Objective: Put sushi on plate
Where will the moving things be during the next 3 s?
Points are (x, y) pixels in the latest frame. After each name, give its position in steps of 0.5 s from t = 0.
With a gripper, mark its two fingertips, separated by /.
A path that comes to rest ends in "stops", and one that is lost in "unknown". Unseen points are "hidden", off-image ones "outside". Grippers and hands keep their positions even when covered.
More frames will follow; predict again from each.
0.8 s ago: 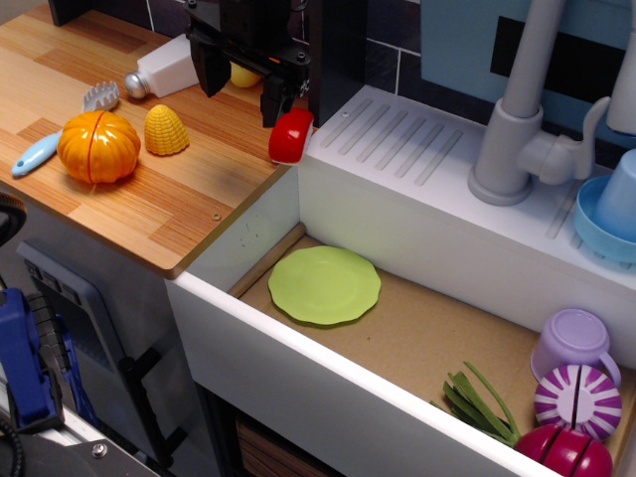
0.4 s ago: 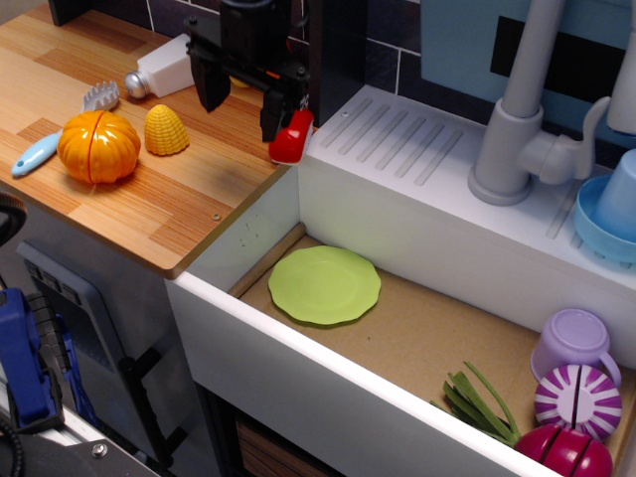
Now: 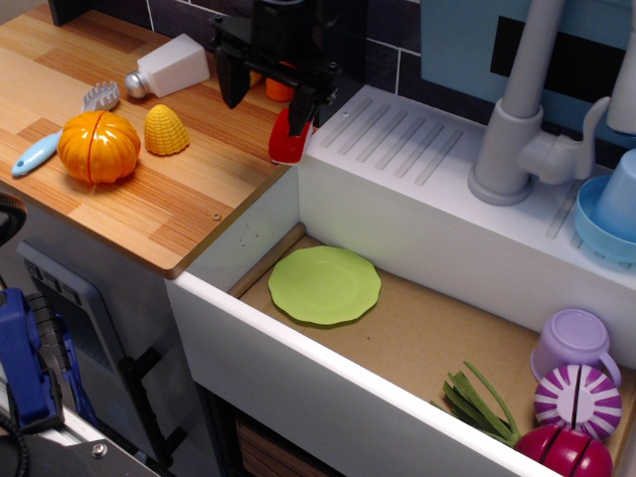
red and white sushi: (291, 136) (291, 136) (283, 137) (282, 148) (314, 200) (335, 244) (327, 257)
black robot gripper: (232, 107)/(294, 136) (246, 112)/(305, 139) (254, 123)/(304, 144) (265, 143)/(307, 158) (294, 196)/(339, 209) (313, 240)/(360, 251) (299, 241)/(352, 256)

